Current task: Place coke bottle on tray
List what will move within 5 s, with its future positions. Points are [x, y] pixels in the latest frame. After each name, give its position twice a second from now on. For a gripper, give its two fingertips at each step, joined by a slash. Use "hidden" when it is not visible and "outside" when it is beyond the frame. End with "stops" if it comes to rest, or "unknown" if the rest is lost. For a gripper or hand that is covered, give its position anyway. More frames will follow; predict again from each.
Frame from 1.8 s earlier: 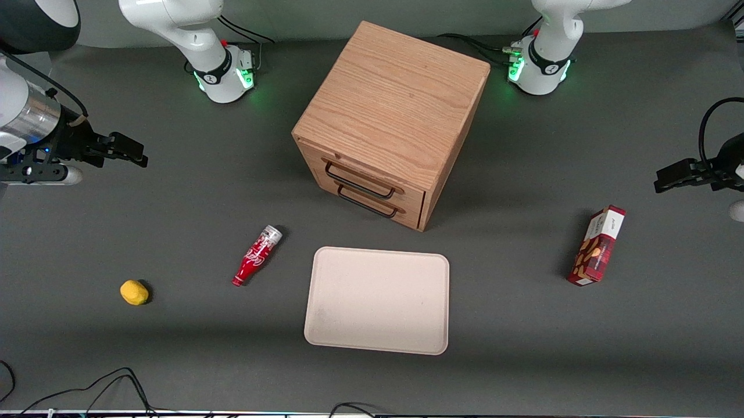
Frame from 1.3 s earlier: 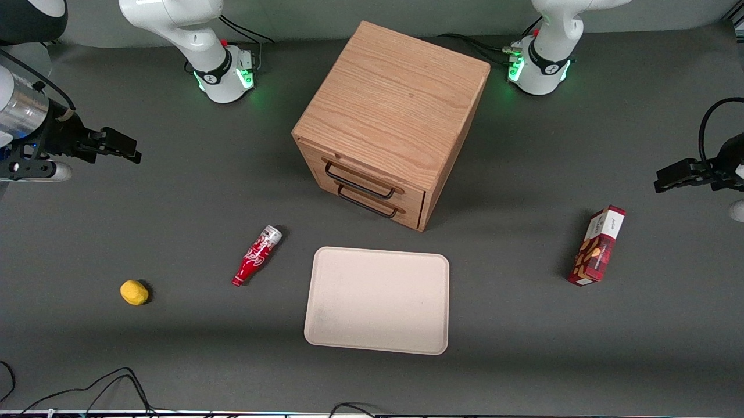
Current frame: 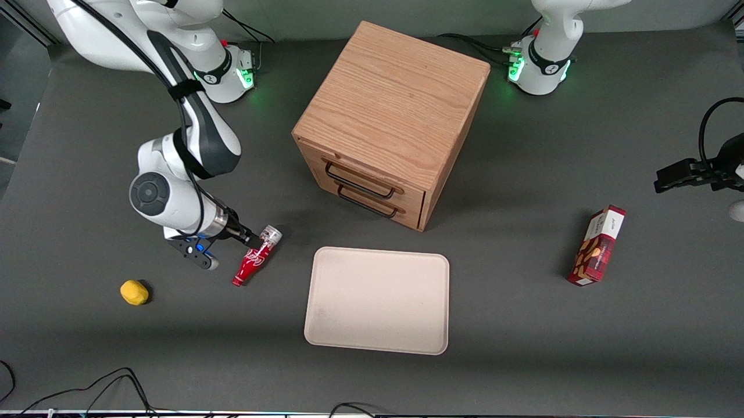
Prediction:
red coke bottle: [257, 254] [257, 254] [257, 254] [257, 254] [257, 254] [257, 254] [257, 254] [238, 255] [205, 238] [184, 225] [255, 262]
gripper: [234, 224]/[259, 242] [244, 234]/[266, 252] [253, 236]/[275, 254] [253, 236]/[275, 254] [253, 236]/[275, 254] [256, 238]/[274, 253] [259, 241]/[271, 251] [243, 241]/[257, 252] [210, 223]/[228, 234] [175, 199]/[196, 209] [244, 240]/[265, 244]

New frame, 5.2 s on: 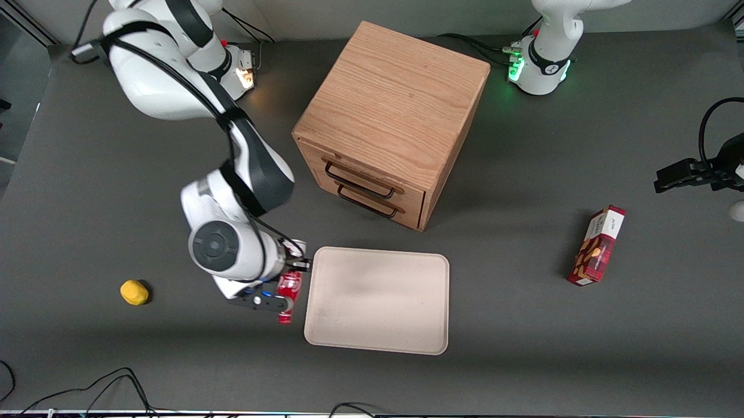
red coke bottle: [291, 281] [323, 294] [323, 296] [324, 296] stops
gripper: [283, 263]/[303, 266] [315, 280]/[333, 282] [314, 282]/[331, 283] [311, 282]/[334, 284] [306, 281]/[337, 285] [305, 282]/[336, 285] [300, 280]/[332, 283] [263, 261]/[298, 266] [183, 220]/[221, 221] [116, 181]/[157, 180] [105, 174]/[146, 173]

